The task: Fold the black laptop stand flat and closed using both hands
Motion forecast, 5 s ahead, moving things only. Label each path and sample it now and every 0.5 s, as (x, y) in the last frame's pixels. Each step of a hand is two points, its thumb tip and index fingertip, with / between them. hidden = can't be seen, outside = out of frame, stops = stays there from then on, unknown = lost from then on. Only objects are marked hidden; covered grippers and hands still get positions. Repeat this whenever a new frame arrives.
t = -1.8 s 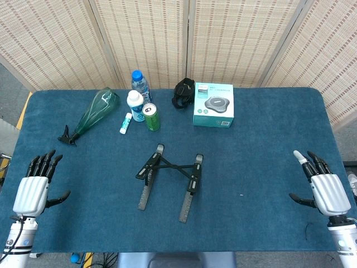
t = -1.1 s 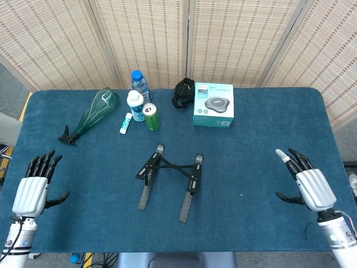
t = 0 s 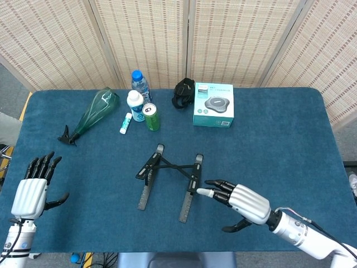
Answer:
black folding laptop stand: (170, 178) (170, 178) (170, 178) (171, 177) (173, 172) stops
right robot hand: (222, 229)/(197, 191) (211, 245)/(178, 211) (204, 237)/(171, 205) (197, 224)/(168, 193) (197, 193)/(176, 157) (202, 193)/(180, 157) (205, 201)/(182, 167) (204, 198)/(183, 166) (202, 199)/(180, 166) (186, 200)/(160, 166) (163, 197)/(134, 165)

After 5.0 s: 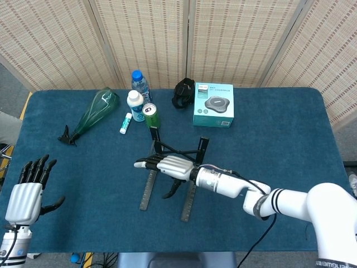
black folding laptop stand: (174, 169) (174, 169) (174, 169) (174, 169) (174, 169) (174, 169) (174, 169) (171, 178) (171, 182) stops
left robot hand: (64, 197)/(56, 160) (62, 198)/(54, 161) (61, 198)/(52, 161) (60, 198)/(51, 161) (62, 196)/(54, 159) (65, 194)/(58, 158) (68, 194)/(61, 156) (71, 190)/(65, 153) (83, 180)/(84, 145) (110, 173)/(120, 140) (128, 181)/(141, 150)
right robot hand: (163, 197)/(134, 165) (156, 192)/(130, 161) (156, 182)/(136, 150) (154, 186)/(131, 154) (180, 186)/(153, 145) (195, 177)/(178, 134) (206, 173)/(196, 128) (210, 205)/(186, 162) (223, 204)/(198, 160) (231, 187)/(205, 154) (223, 184)/(197, 157)

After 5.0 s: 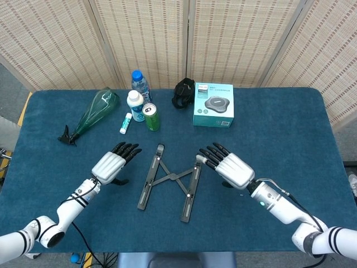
black folding laptop stand: (171, 182) (171, 182) (171, 182) (171, 182) (169, 182) (166, 181) (166, 184) (164, 189) (162, 190) stops
left robot hand: (128, 181)/(141, 150) (131, 184)/(142, 153) (132, 186)/(143, 155) (134, 188)/(143, 157) (137, 191)/(145, 159) (138, 193)/(146, 161) (140, 193)/(148, 161) (142, 193)/(151, 161) (146, 193)/(152, 162) (137, 189)/(146, 156) (116, 180)/(120, 146)
right robot hand: (223, 184)/(197, 157) (214, 184)/(188, 158) (204, 183)/(180, 161) (197, 182)/(174, 161) (194, 179)/(171, 159) (191, 178)/(166, 157) (189, 178)/(164, 156) (184, 179)/(158, 157) (179, 180)/(152, 159) (182, 181)/(152, 161) (183, 200)/(148, 184)

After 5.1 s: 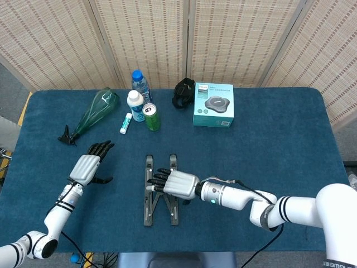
left robot hand: (112, 178)/(114, 144) (107, 175)/(106, 141) (104, 174)/(103, 140) (103, 174)/(101, 139) (103, 174)/(101, 139) (103, 174)/(101, 139) (103, 174)/(100, 139) (104, 174)/(100, 139) (105, 174)/(102, 139) (104, 171)/(102, 137) (91, 169)/(85, 135)
right robot hand: (184, 203)/(147, 188) (180, 203)/(146, 200) (178, 203)/(142, 203) (177, 204)/(142, 205) (177, 204)/(142, 206) (177, 205)/(140, 207) (175, 205)/(138, 207) (173, 204)/(139, 205) (171, 203)/(147, 203) (173, 197)/(137, 192) (217, 175)/(191, 150)

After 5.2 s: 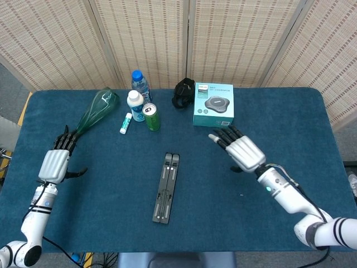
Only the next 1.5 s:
left robot hand: (87, 169)/(79, 135) (71, 179)/(62, 143) (60, 191)/(49, 155) (58, 196)/(46, 160)
right robot hand: (231, 168)/(209, 136) (275, 180)/(268, 140) (296, 195)/(297, 154) (298, 199)/(301, 158)

